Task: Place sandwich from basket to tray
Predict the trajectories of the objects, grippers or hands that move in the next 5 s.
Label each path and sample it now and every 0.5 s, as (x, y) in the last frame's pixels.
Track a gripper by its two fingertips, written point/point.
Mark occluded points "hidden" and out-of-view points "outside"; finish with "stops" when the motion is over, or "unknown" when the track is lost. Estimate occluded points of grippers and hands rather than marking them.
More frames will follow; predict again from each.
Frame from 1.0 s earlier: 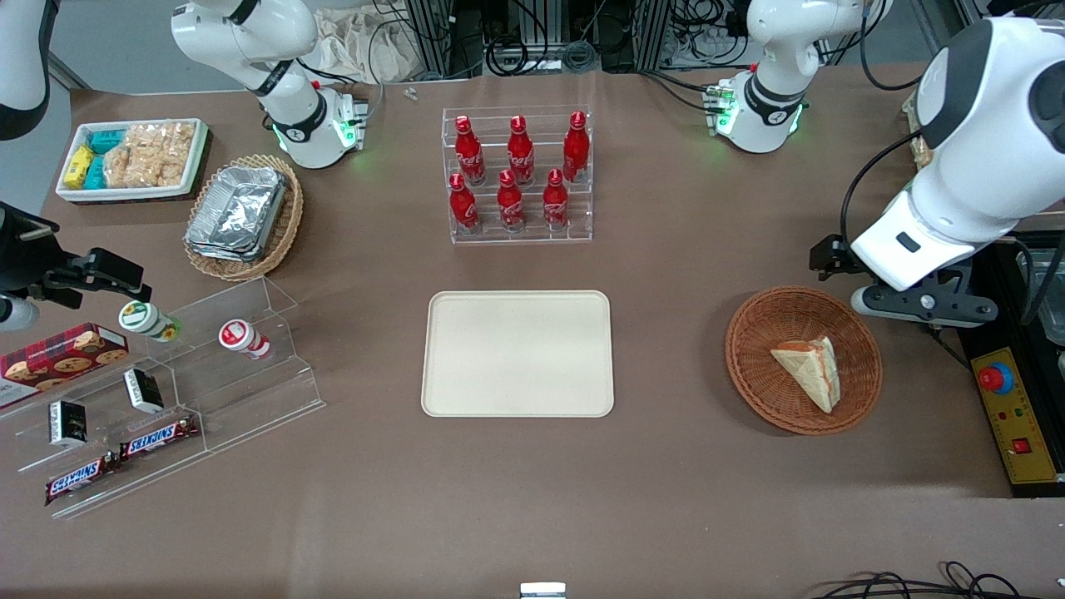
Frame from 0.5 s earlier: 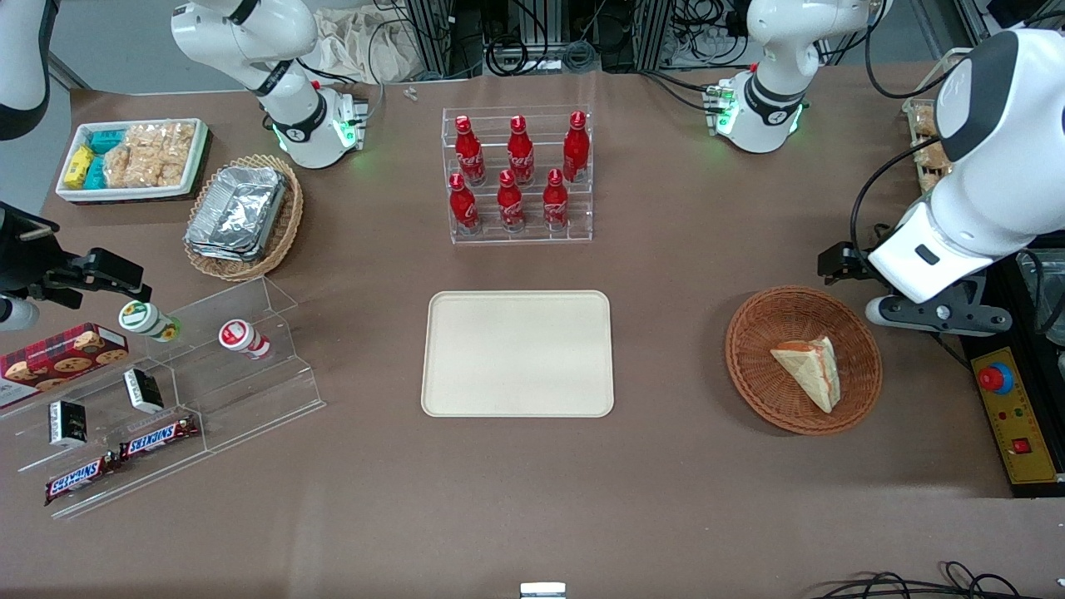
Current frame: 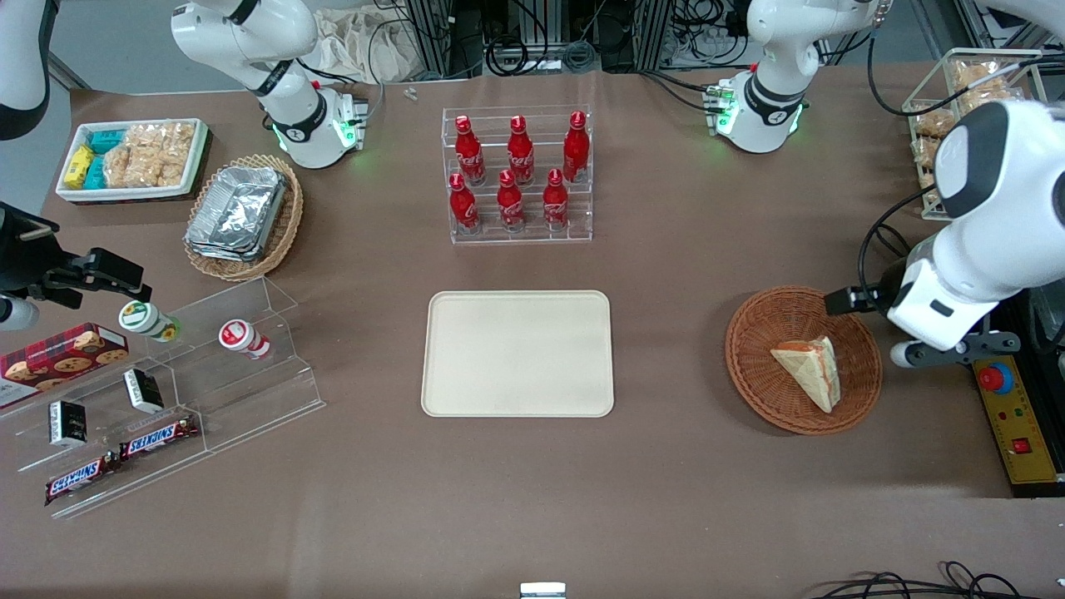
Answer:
triangular sandwich: (809, 369) (809, 369) (809, 369) (809, 369) (809, 369) (809, 369) (808, 369) (815, 369) (828, 362) (840, 329) (766, 311)
gripper: (834, 318)/(894, 310) (817, 352)/(863, 328) (814, 372)/(851, 345) (809, 372)/(846, 344) (809, 371)/(844, 342) (799, 378)/(832, 350) (802, 375)/(817, 362) (805, 373)/(812, 367) (830, 368)/(836, 362) (836, 328)/(844, 322) (764, 296)/(775, 293)

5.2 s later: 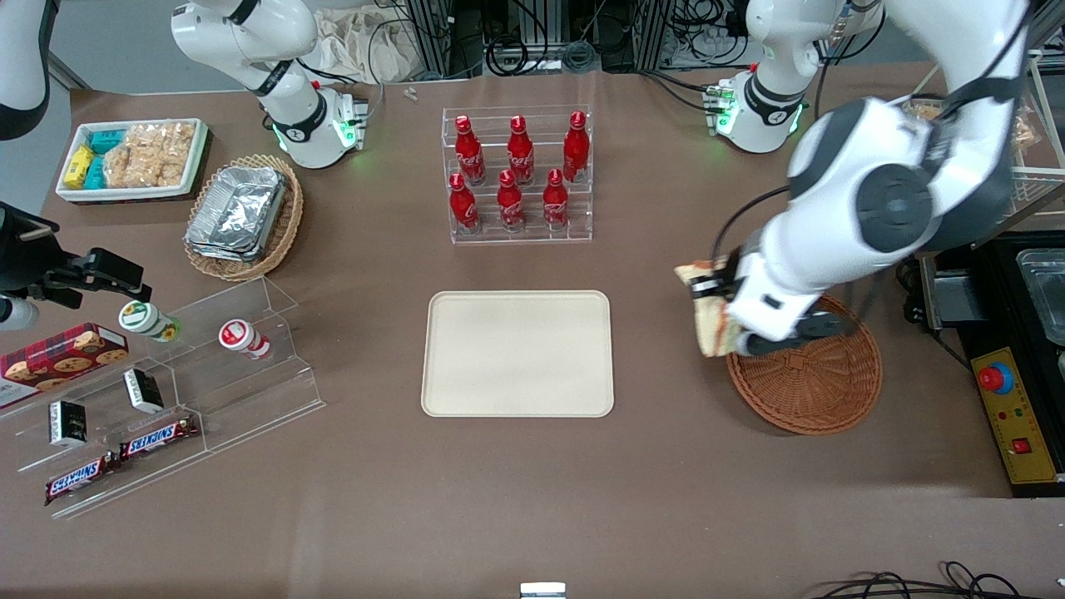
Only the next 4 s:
triangular sandwich: (711, 306) (672, 321) (633, 335) (593, 350) hidden hidden (587, 353) stops
gripper: (705, 298)/(715, 295) (626, 325)/(635, 323) (602, 348)/(611, 347) (586, 348)/(594, 347) (581, 346)/(596, 345) (568, 346)/(608, 341) (574, 358)/(620, 349) (651, 369)/(703, 349) (773, 331)/(833, 322)

